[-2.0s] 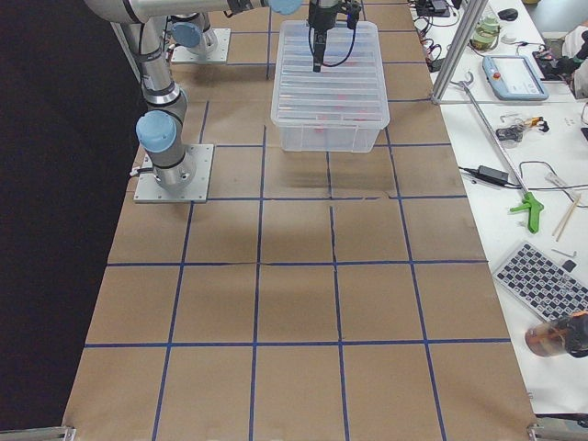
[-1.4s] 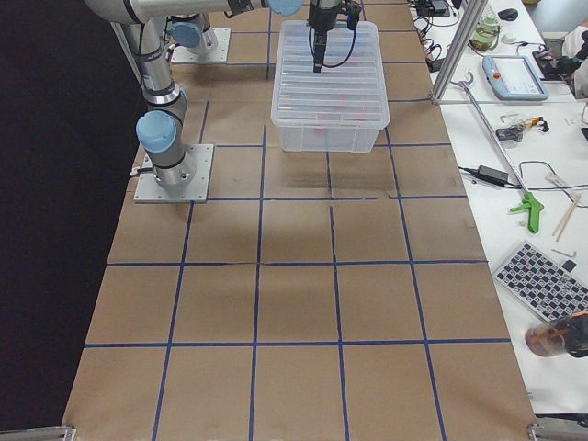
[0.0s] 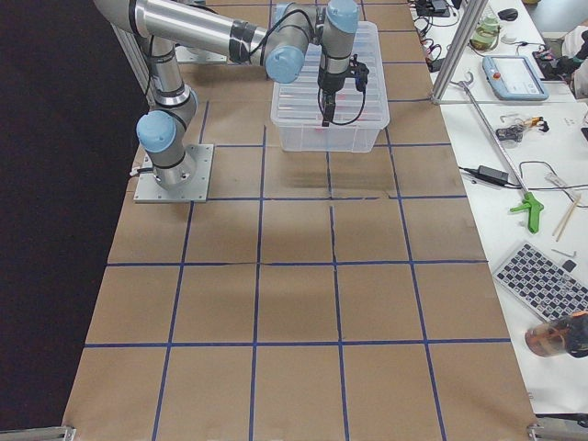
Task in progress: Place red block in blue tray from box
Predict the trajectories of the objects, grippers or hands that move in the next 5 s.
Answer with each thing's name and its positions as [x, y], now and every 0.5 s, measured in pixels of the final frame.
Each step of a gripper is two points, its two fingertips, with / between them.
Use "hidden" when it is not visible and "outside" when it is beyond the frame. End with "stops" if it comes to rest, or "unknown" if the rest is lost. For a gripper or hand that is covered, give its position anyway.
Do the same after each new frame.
clear plastic box lid: [330, 73] [330, 73] [330, 73] [330, 75] [331, 78] [332, 81] [331, 87] [331, 93] [331, 95] [331, 99] [331, 104]
robot's right gripper: [324, 105]/[325, 126] [317, 115]/[317, 135] [314, 120]/[315, 140] [315, 122]/[315, 142] [316, 129]/[318, 149] [317, 137]/[319, 157] [316, 143]/[318, 164] [316, 151]/[317, 173] [316, 154]/[317, 176] [316, 158]/[317, 180] [315, 164]/[315, 187]

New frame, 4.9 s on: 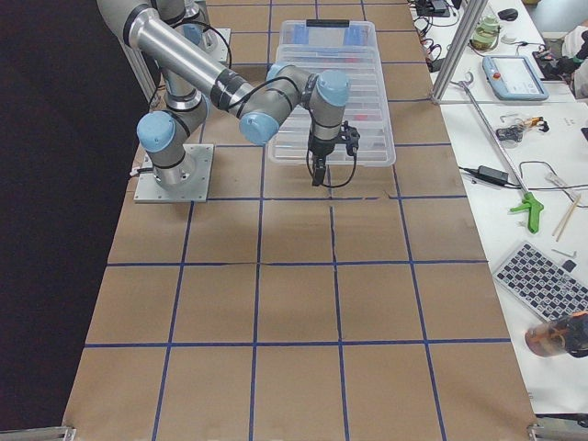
robot's left gripper: outside outside outside outside [335, 4]/[318, 10] [342, 31]/[321, 34] [339, 52]/[319, 53] [338, 63]/[319, 63] [334, 68]/[320, 68] [332, 61]/[324, 61] [337, 35]/[329, 35]
robot's right gripper: [315, 163]/[315, 185] [313, 170]/[312, 193] [312, 173]/[311, 196] [315, 169]/[313, 192] [322, 141]/[318, 164] [326, 88]/[320, 108] [321, 54]/[315, 72] [318, 48]/[312, 65] [319, 51]/[314, 69] stops

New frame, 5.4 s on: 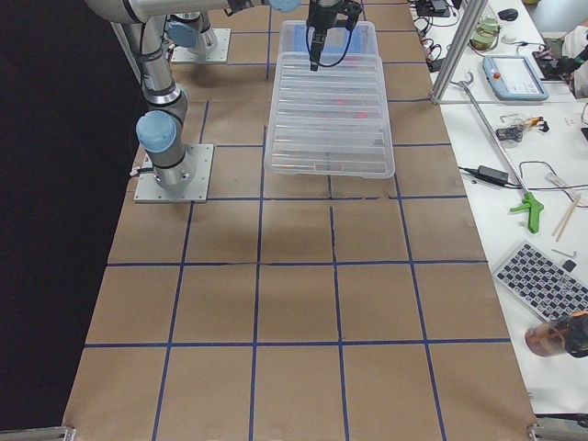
robot's left gripper: [333, 21]/[325, 21] [335, 7]/[327, 7] outside [331, 6]/[324, 5] [331, 29]/[324, 28] [335, 35]/[323, 35] [339, 29]/[321, 29] [332, 5]/[313, 3] outside outside outside
robot's right gripper: [319, 52]/[314, 70] [319, 53]/[314, 71] [321, 57]/[317, 76] [329, 91]/[326, 113] [334, 131]/[332, 156] [328, 168]/[326, 193] [318, 183]/[314, 206] [314, 184]/[308, 206] [314, 180]/[308, 202] [315, 177]/[309, 199] [317, 171]/[312, 194]

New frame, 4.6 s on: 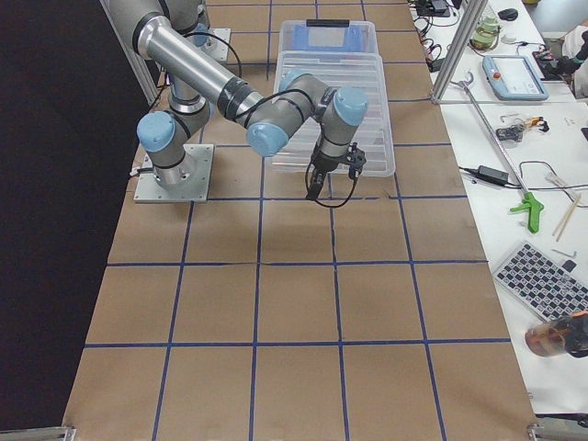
clear plastic box lid: [330, 111] [330, 107] [330, 103] [331, 98] [331, 94] [331, 90] [331, 86] [330, 82] [329, 79] [329, 75] [329, 73]
robot's right gripper: [315, 176]/[309, 199] [317, 171]/[312, 193] [314, 167]/[309, 189] [315, 161]/[310, 183] [316, 155]/[311, 177] [316, 151]/[311, 173] [317, 144]/[313, 166] [316, 139]/[311, 160] [314, 136]/[309, 158] [313, 131]/[307, 152] [312, 127]/[307, 147]

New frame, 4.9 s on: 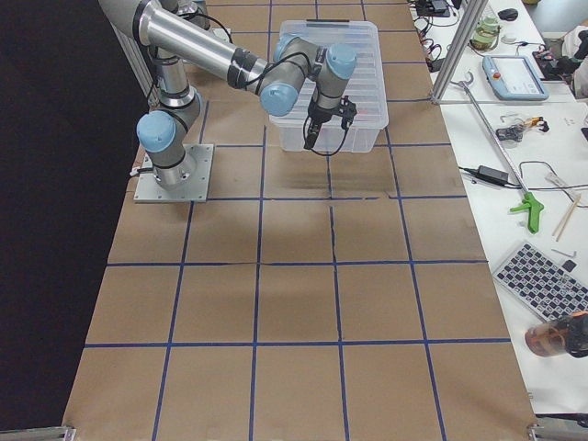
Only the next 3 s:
robot's right gripper: [312, 127]/[307, 148] [313, 126]/[307, 147] [317, 121]/[312, 141] [325, 97]/[319, 117] [322, 62]/[317, 80] [320, 54]/[316, 72] [319, 53]/[316, 71]

